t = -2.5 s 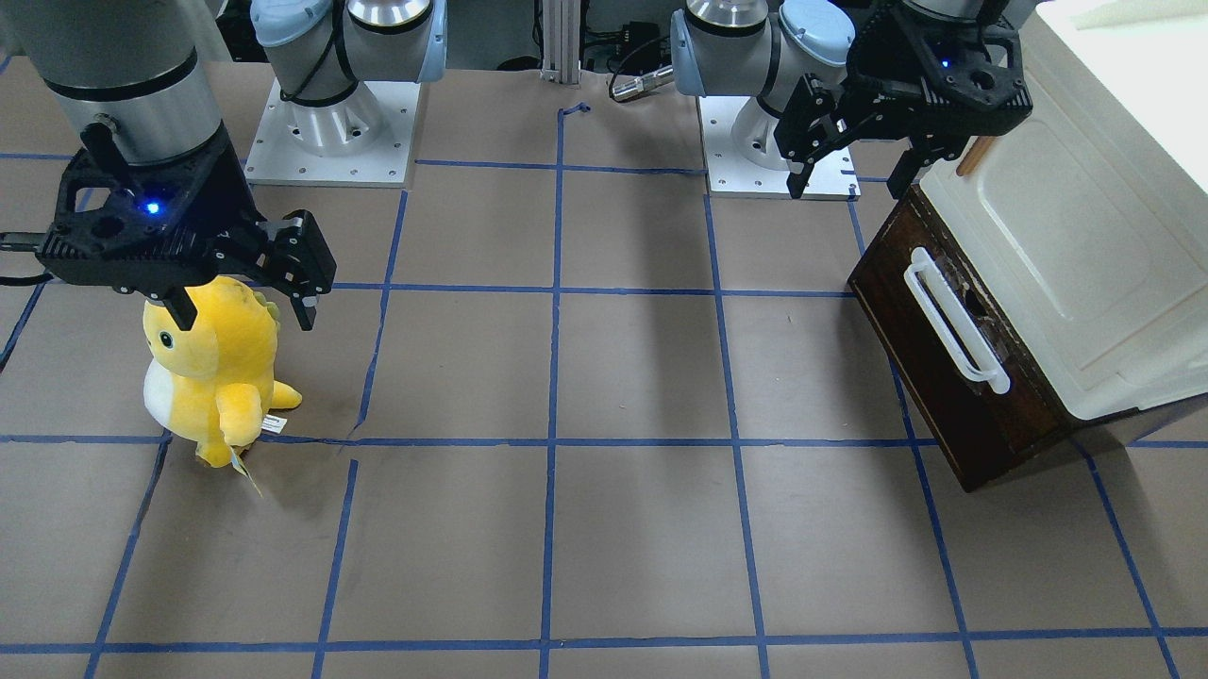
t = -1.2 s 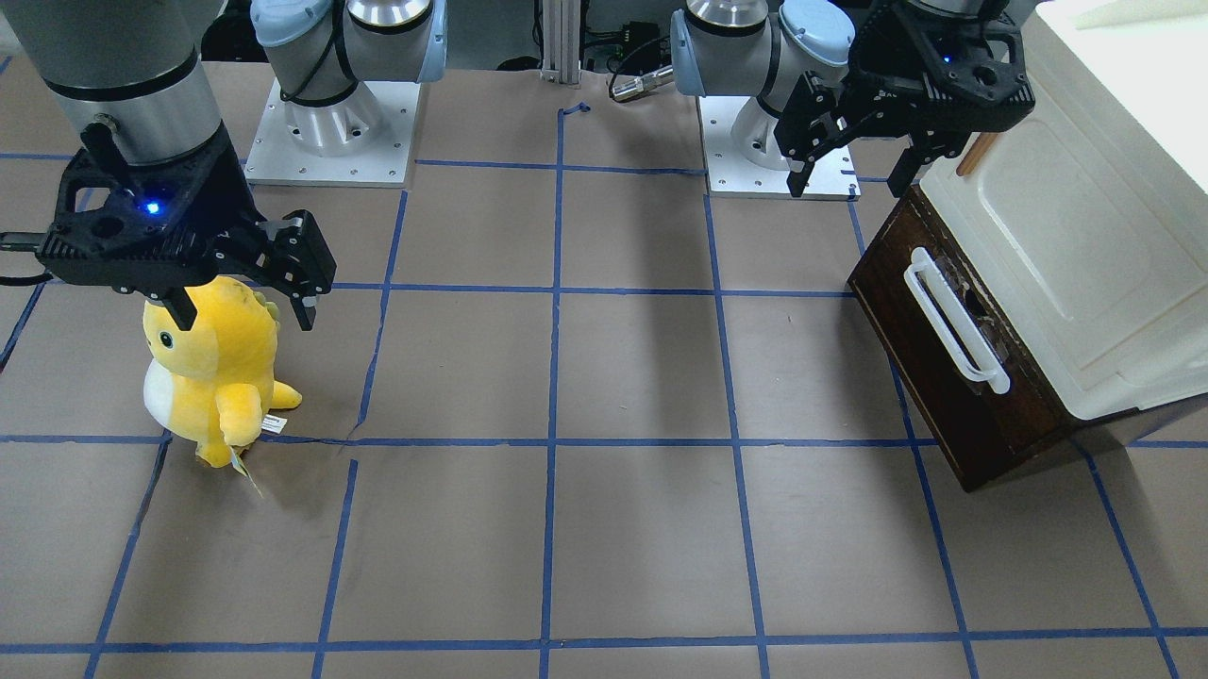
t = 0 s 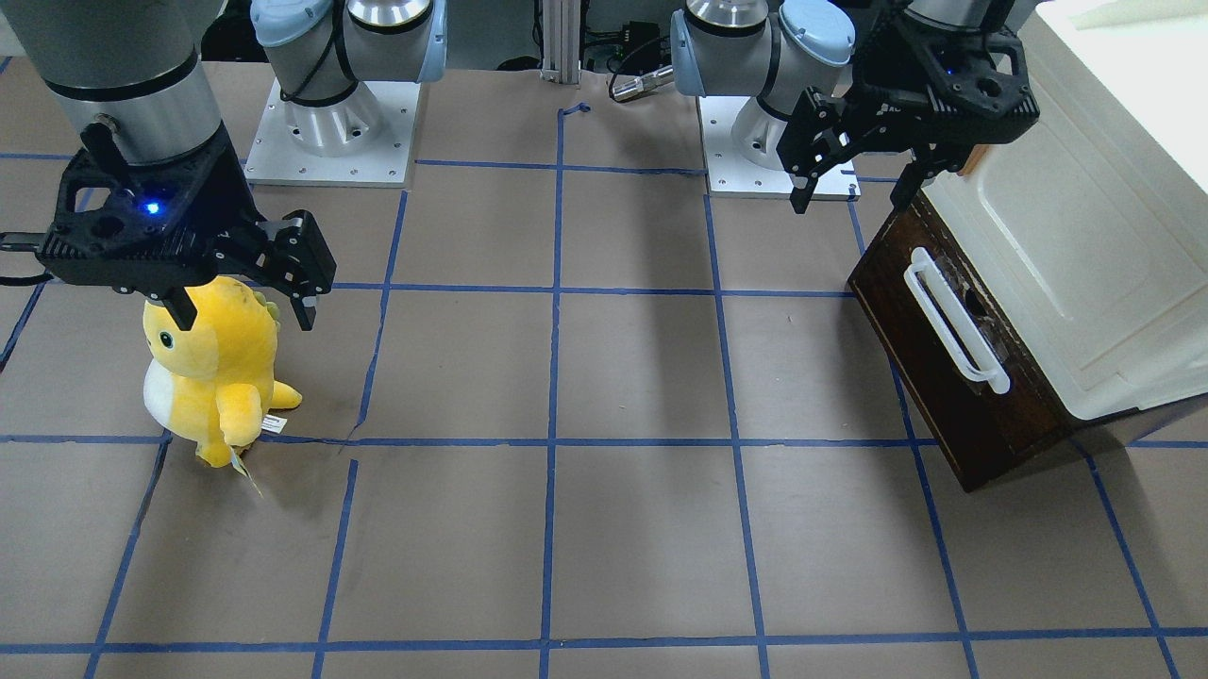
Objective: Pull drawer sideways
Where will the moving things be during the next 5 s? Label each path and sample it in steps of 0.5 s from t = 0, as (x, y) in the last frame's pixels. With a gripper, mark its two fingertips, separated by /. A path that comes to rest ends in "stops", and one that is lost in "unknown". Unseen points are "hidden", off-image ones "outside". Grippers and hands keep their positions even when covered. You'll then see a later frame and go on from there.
robot's left gripper: (903, 219)/(816, 233) (911, 235)/(833, 268) (927, 276)/(855, 306) (938, 313)/(874, 334) (944, 322)/(886, 339) (972, 320)/(914, 335) (969, 319)/(927, 330) (956, 322)/(939, 327) stops

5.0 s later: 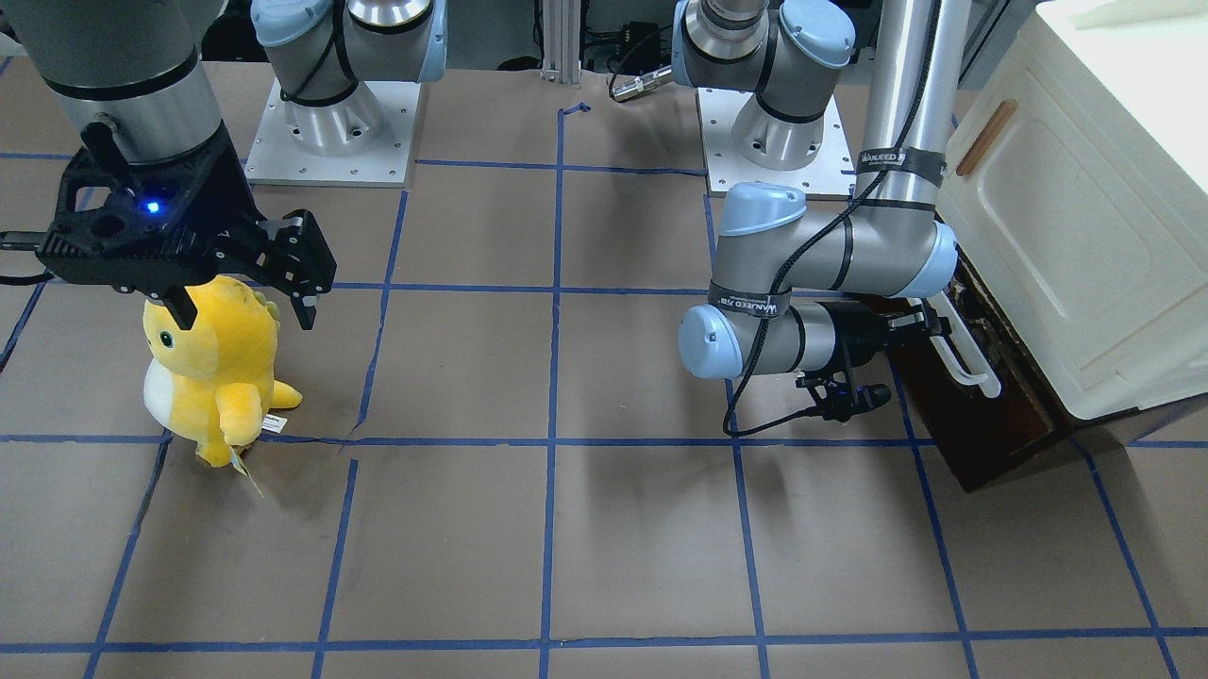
dark wooden drawer with white handle: (1042, 330) (1032, 332) (1022, 334) (1012, 336) (1007, 336) (1001, 337) (995, 338) (987, 338) (979, 338) stops
robot's left gripper: (948, 325)/(934, 330) (943, 327)/(929, 333) (930, 331)/(916, 336) (914, 333)/(900, 338) (902, 335)/(889, 340) (899, 337)/(886, 341) (894, 339)/(881, 344) (881, 339)/(868, 344) (871, 339)/(859, 343) (877, 334)/(853, 343) (884, 317)/(824, 343)

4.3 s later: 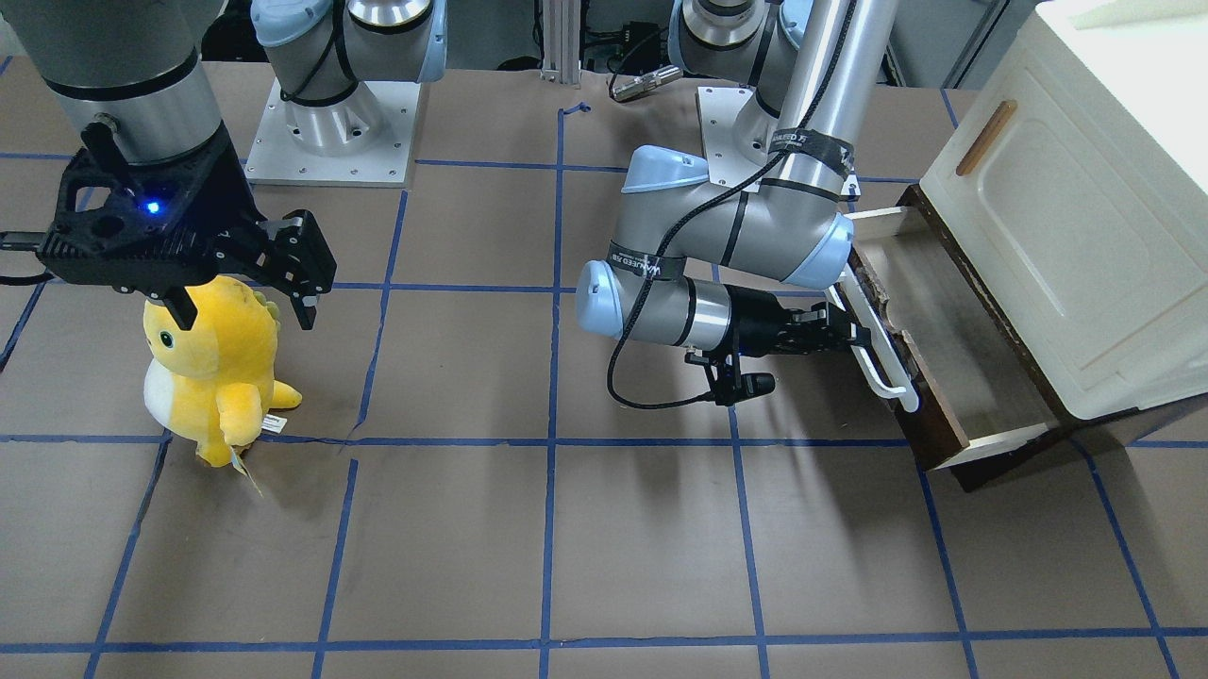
robot's left gripper: (870, 338)/(858, 343) (888, 327)/(841, 347) (865, 292)/(793, 322) (839, 218)/(753, 251) (844, 215)/(760, 240) (861, 225)/(775, 246) (875, 220)/(788, 241) (879, 218)/(791, 238) (880, 219)/(793, 238) (874, 225)/(785, 238) (842, 235)/(754, 236)

